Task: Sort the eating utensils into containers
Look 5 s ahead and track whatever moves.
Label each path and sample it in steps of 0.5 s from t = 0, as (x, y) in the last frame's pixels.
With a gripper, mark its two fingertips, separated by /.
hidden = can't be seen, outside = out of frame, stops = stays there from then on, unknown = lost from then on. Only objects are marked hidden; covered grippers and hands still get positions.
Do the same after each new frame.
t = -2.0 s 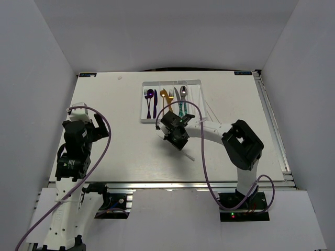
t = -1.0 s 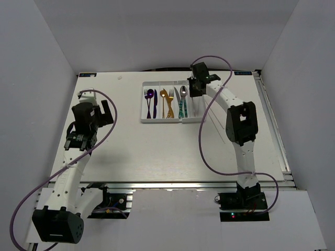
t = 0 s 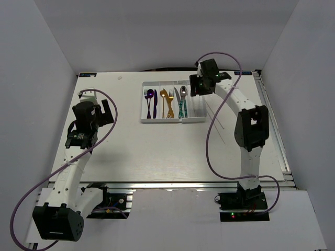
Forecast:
white chopstick: (214, 114) (214, 114) (215, 114) (215, 114) (222, 116) (199, 82) (195, 99) stops
white chopstick: (216, 127) (216, 127) (216, 127) (216, 127) (216, 127) (216, 127) (216, 127) (216, 127) (216, 127) (216, 127) (223, 130)
robot's right gripper: (192, 95)/(201, 94) (220, 113)/(227, 110) (219, 120)/(226, 117) (216, 117)/(219, 116) (225, 121)/(225, 121) (202, 87)/(202, 87) (194, 103)/(194, 103) (191, 102)/(197, 103) (217, 108)/(222, 108) (214, 121)/(219, 120) (216, 121)/(216, 121)

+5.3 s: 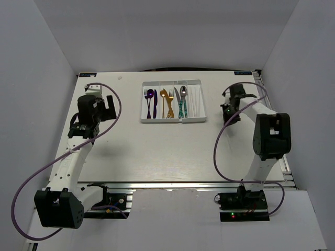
white chopstick: (227, 131) (213, 130) (195, 131) (190, 131) (188, 129) (189, 123) (199, 94) (200, 84) (194, 88) (191, 94) (192, 101)
robot's left gripper: (95, 110)/(113, 109) (149, 98)/(155, 113) (186, 118)/(183, 128) (191, 118)/(189, 126) (190, 124)/(188, 129) (190, 128)/(190, 128) (191, 119)/(191, 119) (203, 73)/(203, 73) (194, 88)/(194, 88) (193, 94)/(193, 94) (195, 97)/(197, 97)
robot's right gripper: (225, 125)/(225, 125) (201, 118)/(201, 118) (189, 125)/(189, 125) (187, 122)/(187, 122) (185, 121)/(185, 121) (182, 123)/(182, 123) (204, 84)/(206, 93) (236, 95)/(250, 99) (242, 104)/(258, 107) (242, 107)/(257, 110) (241, 108)/(257, 111)

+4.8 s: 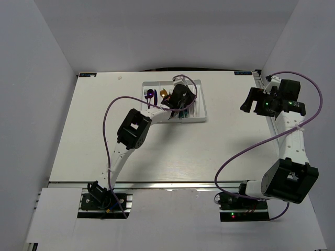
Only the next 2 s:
robot's left gripper: (195, 97)/(195, 97) (193, 95)/(199, 94) (154, 63)/(169, 63) (97, 117)/(112, 115) (95, 120)/(111, 118)
robot's right gripper: (241, 108)/(257, 110) (241, 109)/(256, 112) (233, 104)/(248, 106) (224, 104)/(240, 102) (221, 110)/(236, 106)

